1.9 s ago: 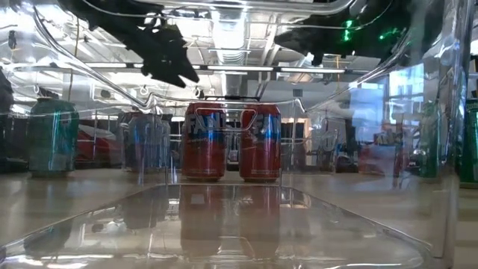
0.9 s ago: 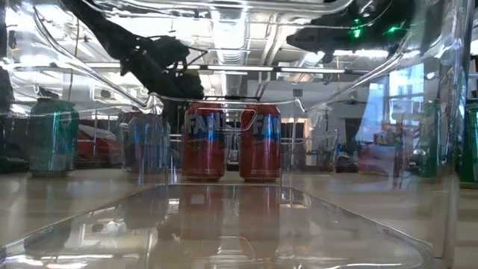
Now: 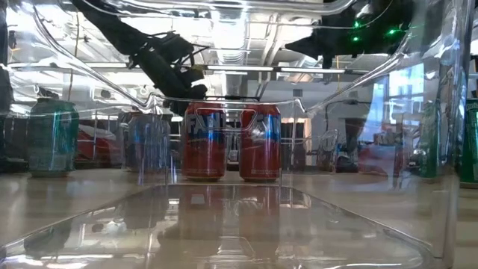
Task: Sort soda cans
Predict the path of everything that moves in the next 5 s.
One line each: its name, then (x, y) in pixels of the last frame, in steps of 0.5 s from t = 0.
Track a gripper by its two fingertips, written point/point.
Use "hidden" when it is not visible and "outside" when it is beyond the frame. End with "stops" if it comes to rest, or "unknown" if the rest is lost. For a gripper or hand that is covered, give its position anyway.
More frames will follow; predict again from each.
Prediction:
robot's left gripper: (190, 121)/(200, 122) (183, 127)/(193, 129) (181, 127)/(193, 129) (174, 101)/(185, 101) (144, 88)/(148, 81) (99, 76)/(81, 55) (43, 59)/outside outside outside outside outside
robot's right gripper: (287, 43)/(288, 46) (287, 43)/(288, 46) (286, 42)/(287, 46) (286, 44)/(287, 48) (285, 41)/(286, 45) (285, 40)/(286, 44) (285, 43)/(286, 47) (286, 35)/(288, 42) (284, 27)/(288, 39) (284, 23)/(288, 37) (284, 20)/(288, 34)

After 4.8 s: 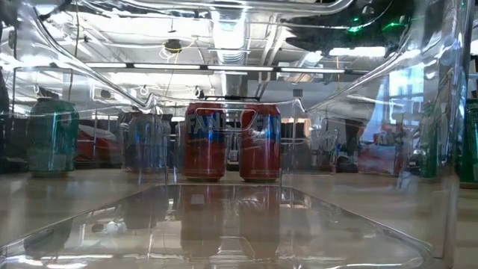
silver and blue soda can: hidden hidden (145, 65) (168, 81) (179, 108) (182, 129) (183, 136) (182, 139) (181, 143) stops
robot's left gripper: outside (47, 67)/(18, 46) (143, 61)/(150, 53) (164, 74)/(176, 69) (170, 103)/(181, 103) (172, 122)/(181, 124) (171, 127)/(181, 129) (171, 129)/(181, 130) (169, 128)/(178, 131) (164, 121)/(172, 128) (167, 119)/(174, 127)
robot's right gripper: (284, 21)/(288, 35) (284, 20)/(288, 34) (284, 20)/(288, 35) (284, 21)/(288, 35) (283, 22)/(287, 37) (283, 25)/(287, 39) (282, 29)/(286, 43) (282, 29)/(286, 44) (282, 30)/(287, 44) (282, 34)/(287, 47) (282, 38)/(286, 51)

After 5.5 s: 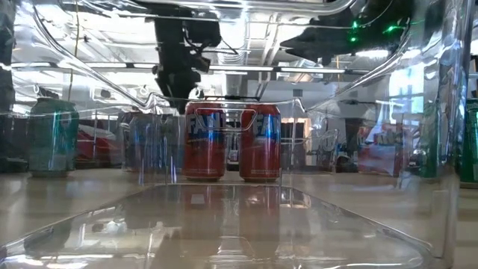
red Fanta can: (260, 143) (260, 143) (260, 143) (260, 143) (260, 143) (260, 143) (259, 143) (259, 143) (266, 120) (272, 97) (266, 120)
robot's left gripper: (168, 105)/(176, 112) (157, 64)/(168, 65) (145, 22)/(160, 14) (179, 30)/(189, 21) (194, 37)/(197, 28) (194, 36)/(199, 24) (194, 40)/(199, 29) (192, 40)/(199, 32) (186, 31)/(193, 23) (184, 29)/(190, 20) (183, 34)/(189, 26)
robot's right gripper: (282, 41)/(287, 53) (283, 51)/(291, 63) (284, 56)/(292, 67) (277, 43)/(279, 61) (285, 46)/(281, 67) (269, 93)/(273, 107) (255, 117)/(265, 133) (247, 121)/(257, 132) (259, 72)/(269, 86) (262, 86)/(275, 95) (252, 128)/(266, 134)

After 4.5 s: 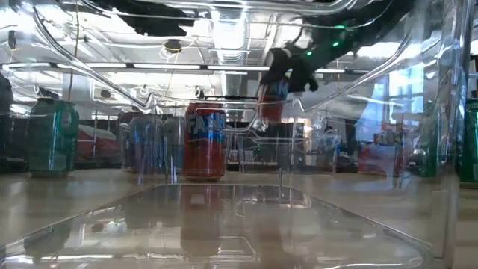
red Fanta can: (272, 97) (266, 120) (260, 142) (260, 148) stops
red Fanta can: (371, 150) (371, 150) (371, 150) (371, 150) (371, 150) (371, 150) (371, 150) (370, 151) (363, 154) (352, 158) (352, 158)
robot's right gripper: (262, 86)/(275, 95) (252, 128)/(266, 134) (249, 136)/(263, 141) (247, 134)/(265, 140) (248, 94)/(264, 101) (316, 102)/(336, 105) (351, 120)/(374, 117) (362, 141)/(384, 137) (358, 144)/(380, 141) (343, 141)/(360, 138) (342, 134)/(357, 127)

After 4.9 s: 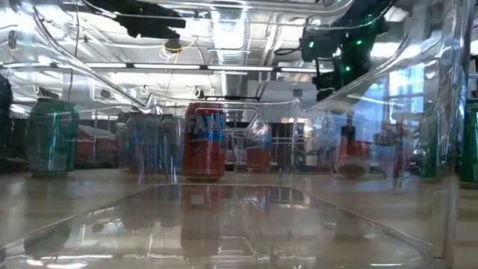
red Fanta can: (352, 158) (352, 157) (352, 155) (351, 153) (349, 151) (345, 149) (339, 148) (333, 148) (328, 147) (323, 143) (298, 117)
robot's right gripper: (344, 136)/(358, 129) (349, 125)/(364, 116) (337, 111)/(351, 106) (352, 102)/(364, 108) (351, 120)/(361, 124) (341, 126)/(352, 129) (329, 124)/(341, 129) (320, 123)/(335, 130) (319, 128)/(335, 134) (319, 133)/(333, 138) (290, 88)/(301, 98)

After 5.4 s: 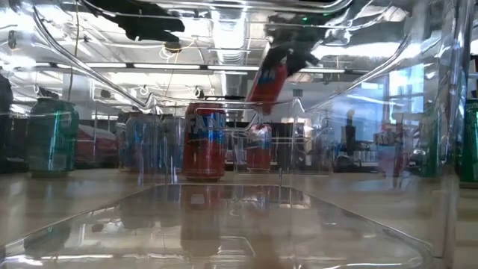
red Fanta can: (267, 87) (261, 132) (258, 136) (256, 141) (254, 146) stops
robot's right gripper: (264, 75)/(277, 83) (256, 116)/(270, 121) (258, 135)/(272, 139) (253, 133)/(273, 138) (255, 125)/(274, 132) (285, 96)/(301, 100) (340, 86)/(356, 87) (384, 104)/(403, 104) (385, 119)/(408, 121) (386, 130)/(412, 132) (371, 133)/(396, 137)

